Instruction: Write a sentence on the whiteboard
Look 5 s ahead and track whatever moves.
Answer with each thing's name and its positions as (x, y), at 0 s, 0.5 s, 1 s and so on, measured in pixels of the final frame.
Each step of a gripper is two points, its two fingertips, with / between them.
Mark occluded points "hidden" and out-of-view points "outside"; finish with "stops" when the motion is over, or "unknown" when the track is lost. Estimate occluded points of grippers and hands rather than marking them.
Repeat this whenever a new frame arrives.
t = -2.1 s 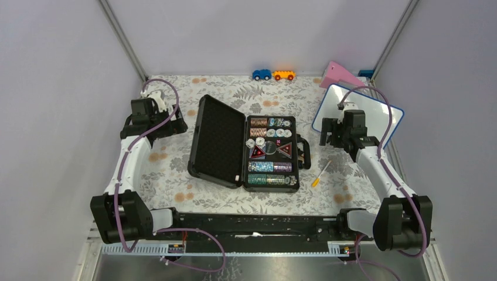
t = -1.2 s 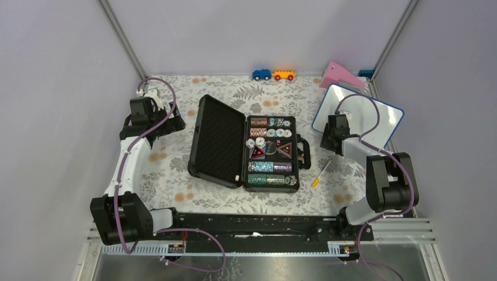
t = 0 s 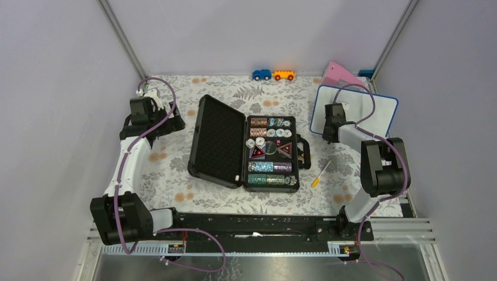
blue-framed whiteboard: (354, 114) (348, 112) (341, 109) (337, 108) stops
white marker pen: (322, 173) (322, 173) (322, 173) (322, 173) (322, 173) (322, 173) (322, 173) (322, 173) (323, 177) (321, 174) (304, 144)
orange marker cap: (315, 182) (315, 182) (315, 182) (315, 182) (315, 182) (315, 182) (315, 182) (315, 182) (316, 183) (311, 175) (294, 139)
robot's left gripper: (163, 129)/(184, 123) (163, 130)/(184, 123) (163, 130)/(184, 124) (163, 130)/(184, 124) (161, 126)/(183, 120) (169, 116)/(190, 118) (176, 120)/(195, 122) (177, 120)/(196, 121) (177, 118)/(196, 119) (176, 111)/(195, 112) (199, 101)/(215, 106)
robot's right gripper: (330, 138)/(332, 138) (325, 135)/(327, 135) (318, 133)/(320, 133) (317, 133)/(325, 133) (312, 127)/(332, 123) (322, 170)/(328, 150) (327, 178)/(322, 158) (326, 181)/(322, 169) (325, 176)/(324, 174) (330, 177)/(330, 177) (307, 145)/(307, 145)

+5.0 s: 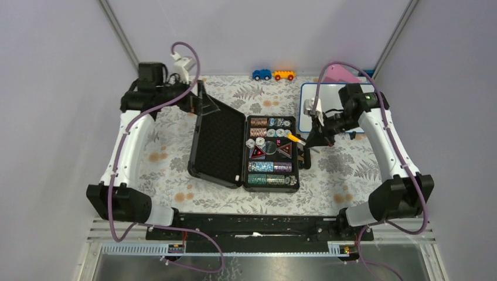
white marker pen: (304, 144) (279, 149) (273, 152) (272, 154) (272, 155) (272, 156) (271, 152) (268, 148) (281, 159) stops
orange marker cap: (294, 138) (267, 139) (262, 142) (262, 146) (261, 146) (260, 146) (257, 144) (246, 135) (203, 104) (174, 126) (182, 150)
robot's left gripper: (203, 102)/(218, 108) (245, 126)/(254, 131) (255, 136)/(260, 140) (259, 142)/(262, 145) (261, 144)/(261, 145) (258, 144)/(259, 144) (256, 141)/(256, 141) (243, 132)/(243, 132) (199, 97)/(200, 97) (178, 132)/(179, 132) (181, 150)/(182, 150)
robot's right gripper: (305, 145)/(305, 145) (277, 149)/(277, 149) (272, 154)/(272, 154) (271, 155)/(271, 155) (270, 155)/(270, 155) (267, 160)/(268, 148) (266, 155)/(266, 155) (266, 152)/(266, 152) (279, 162)/(279, 162) stops

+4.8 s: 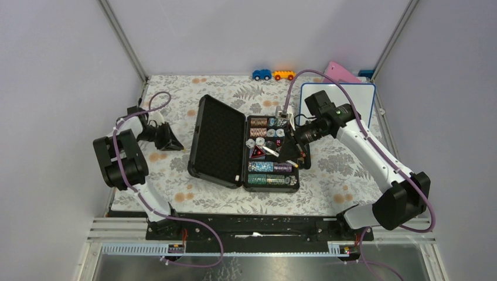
white marker pen: (280, 157) (280, 157) (280, 158) (280, 158) (277, 159) (275, 159) (273, 159) (274, 157) (274, 156) (265, 144) (258, 131)
robot's left gripper: (182, 148)/(183, 147) (181, 154)/(183, 152) (177, 156)/(186, 150) (171, 154)/(183, 148) (167, 103)/(181, 108) (235, 131)/(237, 152) (258, 147)/(253, 166) (260, 155)/(257, 164) (259, 160)/(257, 167) (250, 153)/(250, 154) (246, 139)/(246, 140)
robot's right gripper: (277, 160)/(277, 160) (278, 162)/(278, 161) (278, 162)/(278, 161) (278, 162)/(278, 162) (277, 162)/(277, 162) (272, 168)/(272, 168) (267, 169)/(267, 169) (266, 170)/(266, 170) (266, 170)/(266, 170) (272, 151)/(270, 147) (275, 134)/(278, 128)

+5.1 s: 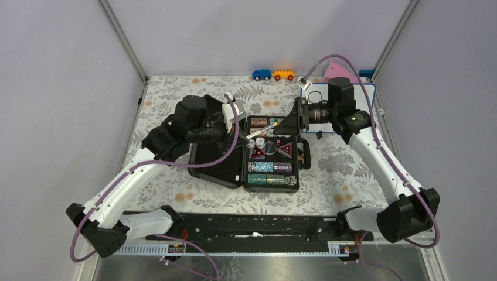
white marker pen: (262, 131) (267, 130) (271, 129) (272, 129) (274, 130) (275, 131) (276, 132) (276, 133) (276, 133) (274, 131) (299, 120)
robot's left gripper: (249, 140)/(250, 141) (255, 140)/(256, 141) (259, 138)/(259, 139) (260, 139)/(260, 140) (260, 140)/(261, 141) (261, 142)/(262, 143) (263, 142)/(263, 144) (263, 143)/(264, 144) (263, 144)/(264, 145) (249, 125)/(257, 145) (198, 103)/(215, 108)
robot's right gripper: (273, 132)/(276, 128) (271, 124)/(272, 122) (271, 132)/(271, 131) (270, 133)/(271, 131) (269, 133)/(270, 132) (268, 134)/(268, 133) (267, 137)/(267, 136) (265, 139)/(266, 137) (265, 139)/(265, 138) (270, 132)/(271, 132) (295, 115)/(296, 114)

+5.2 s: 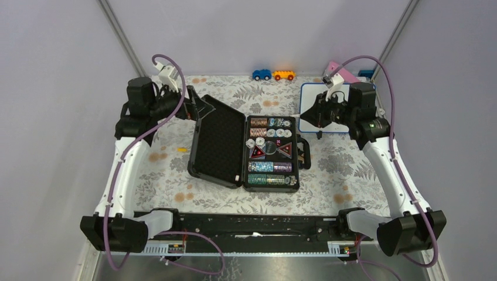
white marker pen: (308, 116) (318, 113) (322, 108) (325, 103) (325, 99) (325, 96) (325, 96) (336, 99) (337, 101) stops
robot's left gripper: (196, 103)/(213, 107) (198, 103)/(214, 106) (200, 104)/(216, 106) (201, 103)/(216, 105) (201, 103)/(216, 105) (201, 103)/(217, 104) (202, 103)/(217, 105) (246, 81)/(259, 90) (284, 94)/(295, 99) (294, 99)/(302, 101) (303, 101)/(308, 102)
robot's right gripper: (302, 115)/(303, 115) (312, 109)/(314, 108) (318, 101)/(320, 100) (316, 101)/(318, 101) (316, 95)/(318, 95) (315, 93)/(317, 93) (315, 92)/(317, 91) (328, 93)/(330, 93) (330, 102)/(332, 101) stops

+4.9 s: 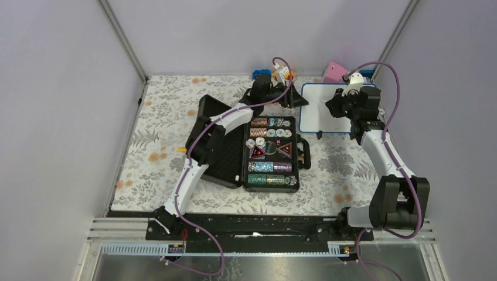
white marker pen: (335, 103) (335, 104) (333, 101) (332, 96) (328, 95) (324, 97) (324, 102) (324, 106) (327, 106) (334, 103) (333, 105)
robot's right gripper: (328, 103)/(329, 103) (327, 103)/(328, 103) (323, 100)/(325, 100) (323, 94)/(324, 94) (320, 94)/(322, 94) (315, 95)/(316, 95) (318, 99)/(319, 99) (318, 106)/(319, 106) (319, 106)/(320, 105) (326, 102)/(328, 101) (325, 104)/(327, 103)

